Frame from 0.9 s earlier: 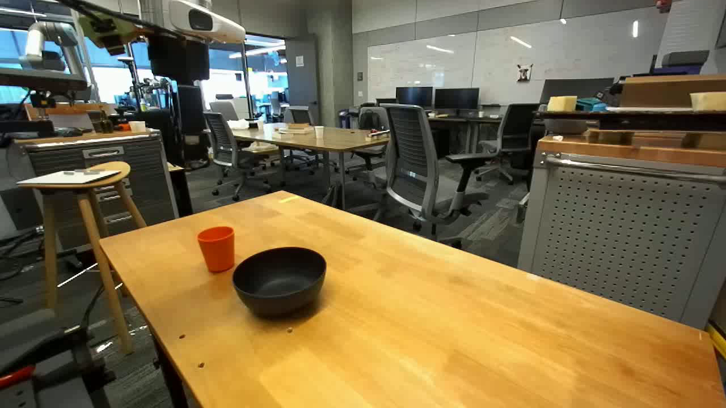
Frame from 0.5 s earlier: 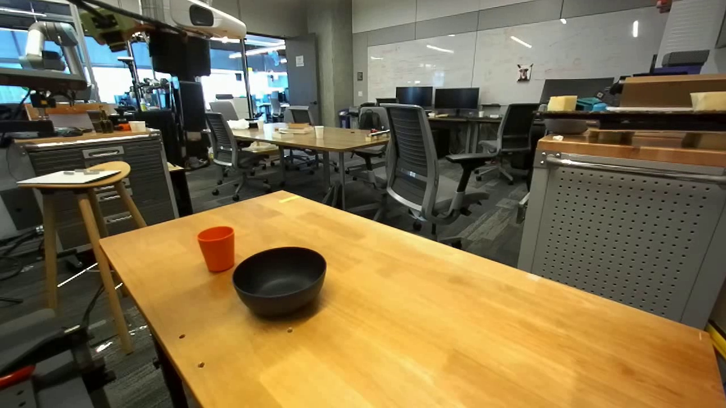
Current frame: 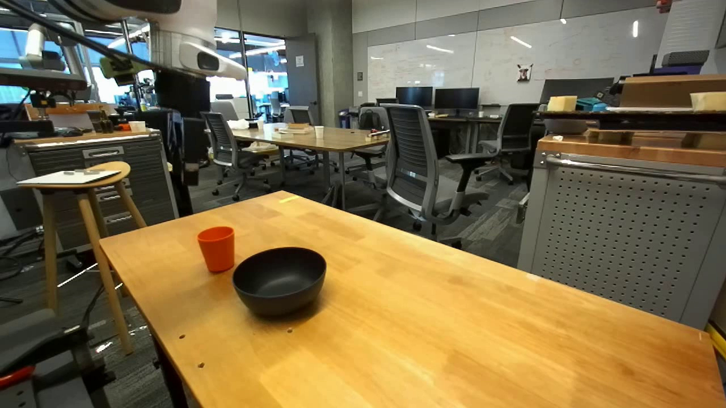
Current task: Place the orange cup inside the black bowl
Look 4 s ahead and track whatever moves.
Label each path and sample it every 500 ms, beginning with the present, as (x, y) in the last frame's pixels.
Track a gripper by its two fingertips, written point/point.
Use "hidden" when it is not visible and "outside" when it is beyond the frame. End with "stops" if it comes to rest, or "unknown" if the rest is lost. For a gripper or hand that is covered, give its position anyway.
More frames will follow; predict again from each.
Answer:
orange cup: (217, 249) (217, 249) (217, 249) (220, 248) (232, 240) (244, 231) (257, 233) (263, 256) (267, 272)
gripper: (192, 183)/(181, 173) (198, 225)/(183, 214) (227, 238)/(212, 227) (233, 257)/(227, 251) (224, 249)/(223, 248) (241, 224)/(241, 223) (255, 239)/(255, 238) (254, 270)/(255, 268) (262, 281)/(266, 272)

